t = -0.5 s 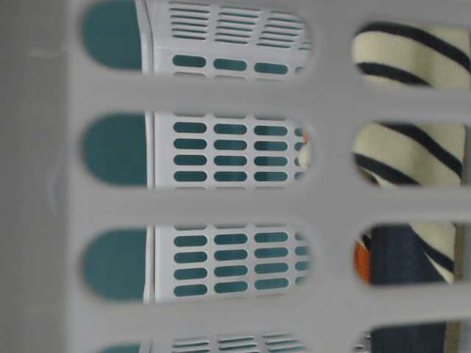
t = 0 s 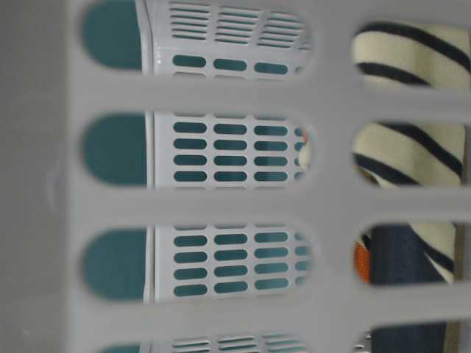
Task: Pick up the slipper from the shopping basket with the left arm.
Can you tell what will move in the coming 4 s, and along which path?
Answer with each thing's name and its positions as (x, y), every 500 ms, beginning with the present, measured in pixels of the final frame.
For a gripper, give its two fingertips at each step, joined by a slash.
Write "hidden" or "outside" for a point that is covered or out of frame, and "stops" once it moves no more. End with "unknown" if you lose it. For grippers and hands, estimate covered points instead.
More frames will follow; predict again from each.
cream and navy striped slipper: (407, 187) (407, 187) (407, 187) (407, 187) (413, 188) (351, 181) hidden hidden hidden
black robot gripper: outside outside (182, 156)/(174, 137) (330, 88)/(284, 105) (403, 133)/(382, 139) (321, 143)/(309, 143) outside outside outside

